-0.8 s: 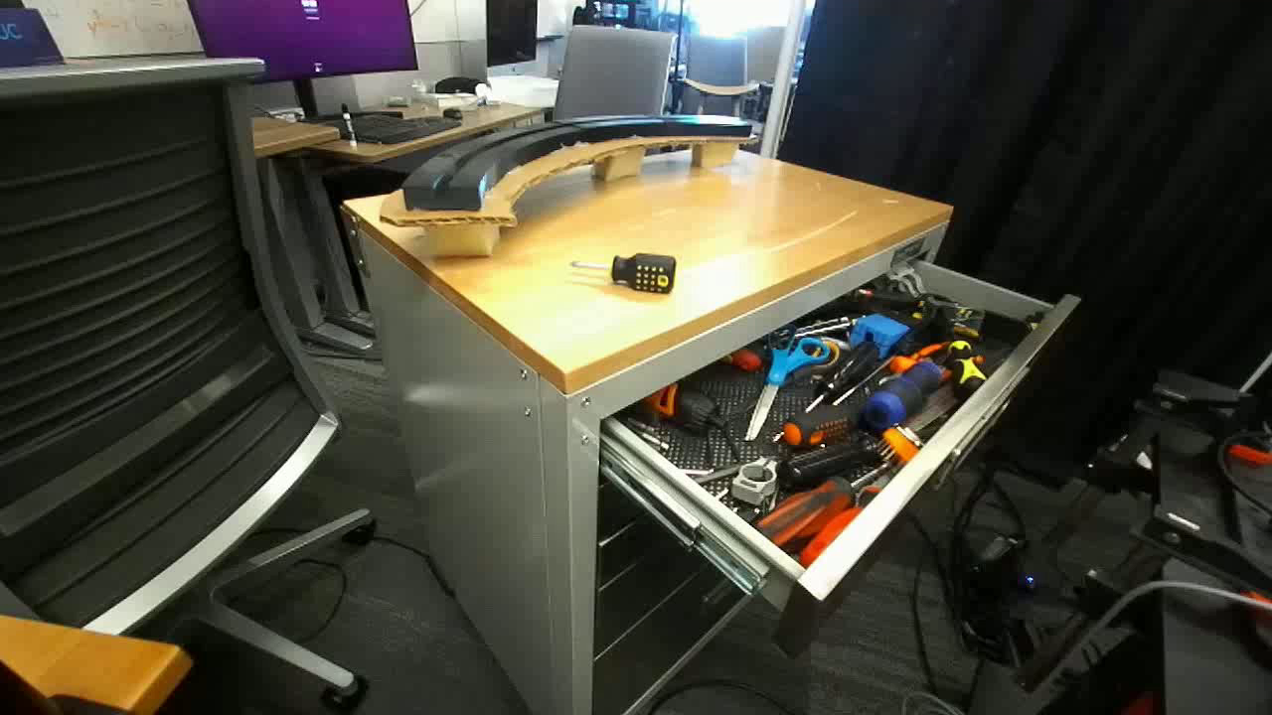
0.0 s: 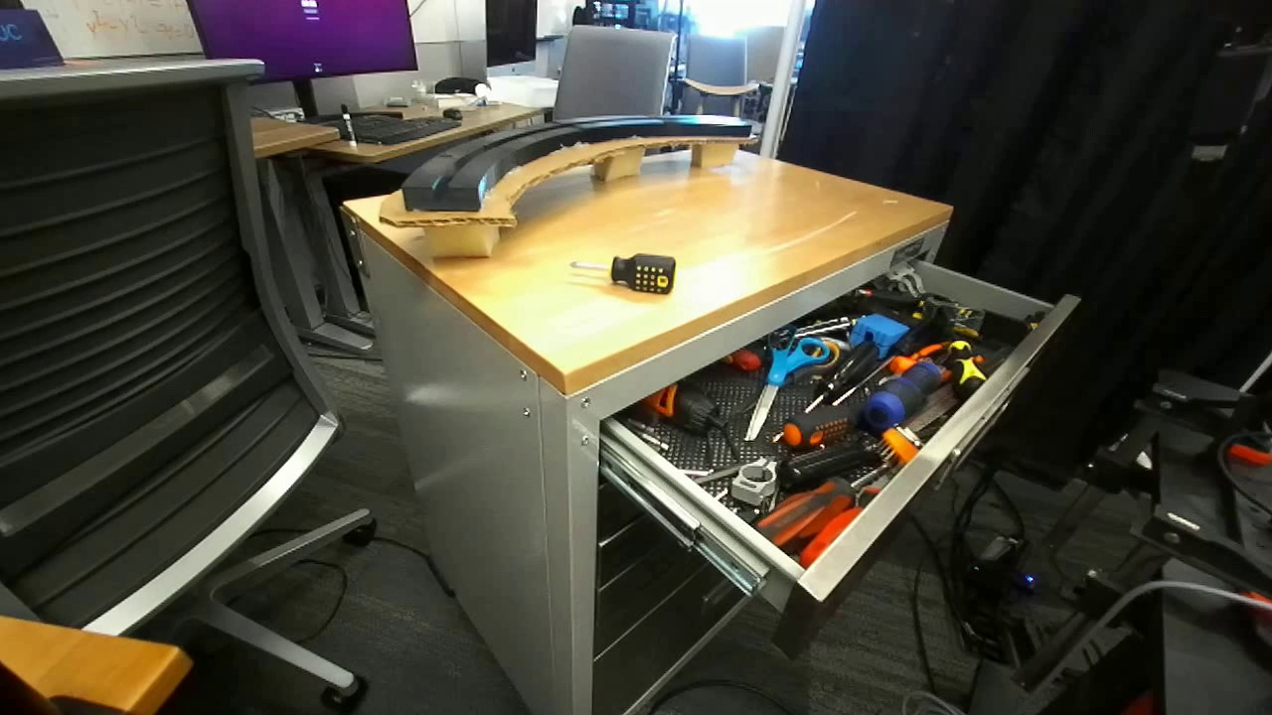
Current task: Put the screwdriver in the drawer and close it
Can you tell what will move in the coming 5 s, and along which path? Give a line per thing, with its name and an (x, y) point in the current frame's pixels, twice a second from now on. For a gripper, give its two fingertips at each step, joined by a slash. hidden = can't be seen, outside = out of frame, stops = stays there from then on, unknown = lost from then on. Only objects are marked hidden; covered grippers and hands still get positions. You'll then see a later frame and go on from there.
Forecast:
stubby black and yellow screwdriver: (634, 272) (634, 272) (634, 272) (634, 272) (634, 272) (634, 272) (643, 269) (745, 268) (844, 285) (891, 314) (904, 337)
gripper: (1215, 153)/(1198, 187) (1006, 207)/(1002, 249) (844, 236)/(842, 279) (753, 258)/(742, 299) (709, 258)/(692, 296) (667, 263)/(647, 303) (644, 271)/(633, 291) (742, 263)/(735, 285) (881, 277)/(878, 298) (921, 316)/(933, 338) (897, 306)/(918, 333)

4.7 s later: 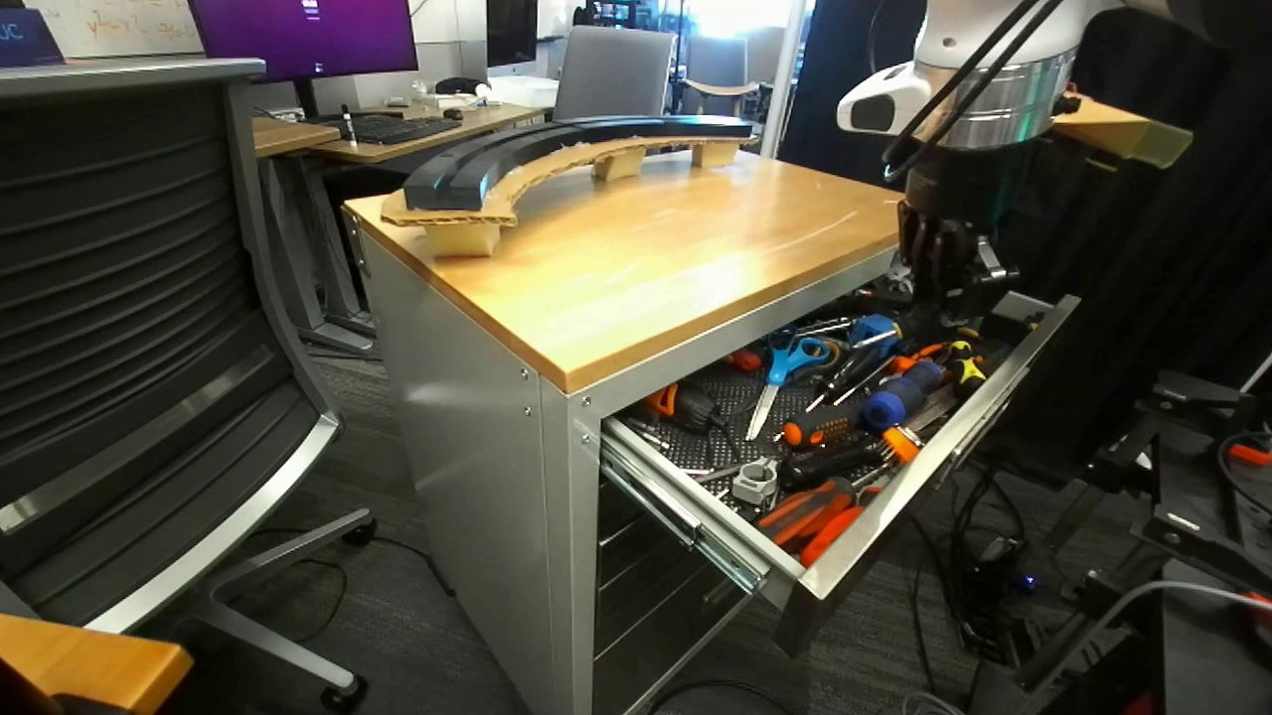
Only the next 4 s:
stubby black and yellow screwdriver: (912, 328) (897, 345) (882, 363) (868, 379) (849, 371) (811, 352) hidden hidden hidden
metal tool drawer with black front: (843, 415) (843, 415) (843, 415) (842, 415) (826, 406) (778, 382) (741, 363) (726, 354) (721, 352)
gripper: (920, 317)/(938, 339) (896, 283)/(925, 326) (1020, 267)/(1050, 318) (1106, 354)/(1112, 381) (1025, 390)/(1023, 393) (934, 364)/(931, 367) (880, 342)/(877, 346) (842, 300)/(839, 303) (848, 297)/(840, 309)

